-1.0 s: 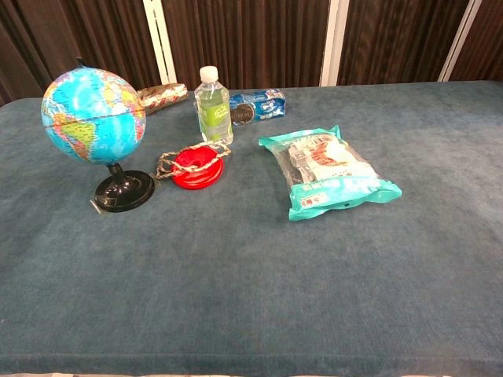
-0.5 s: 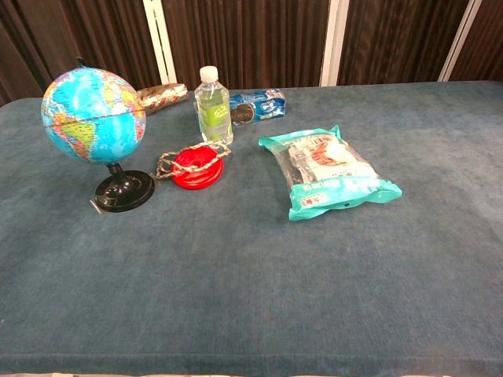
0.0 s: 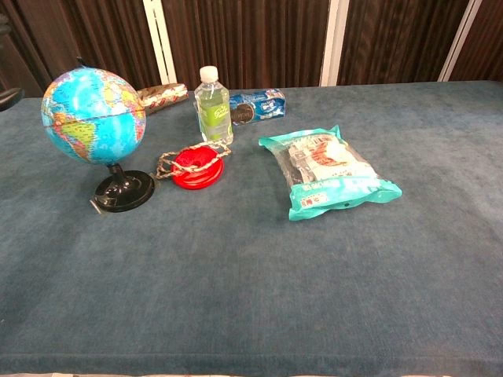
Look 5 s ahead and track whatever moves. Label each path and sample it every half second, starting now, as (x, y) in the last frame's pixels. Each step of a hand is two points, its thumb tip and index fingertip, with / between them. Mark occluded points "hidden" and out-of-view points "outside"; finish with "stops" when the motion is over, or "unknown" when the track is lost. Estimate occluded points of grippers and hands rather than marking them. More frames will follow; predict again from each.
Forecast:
left robot hand: (23, 92)/(9, 18) (48, 94)/(32, 29) (63, 97)/(45, 35) (65, 101)/(48, 41) (58, 103)/(41, 46) (45, 102)/(28, 43) (21, 95)/(8, 30) (20, 89)/(7, 24) (63, 97)/(45, 33) (77, 104)/(57, 39) (64, 105)/(44, 46)

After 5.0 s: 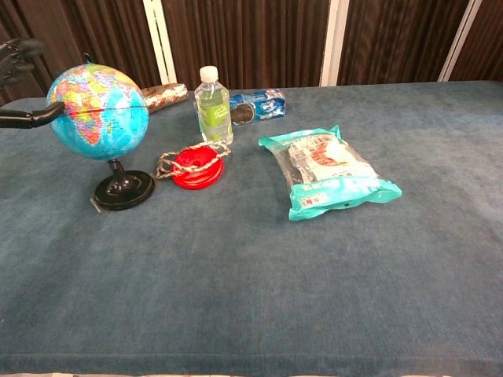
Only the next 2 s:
left robot hand: (64, 105)/(44, 46) (56, 106)/(34, 49) (50, 108)/(27, 53) (46, 113)/(25, 60) outside

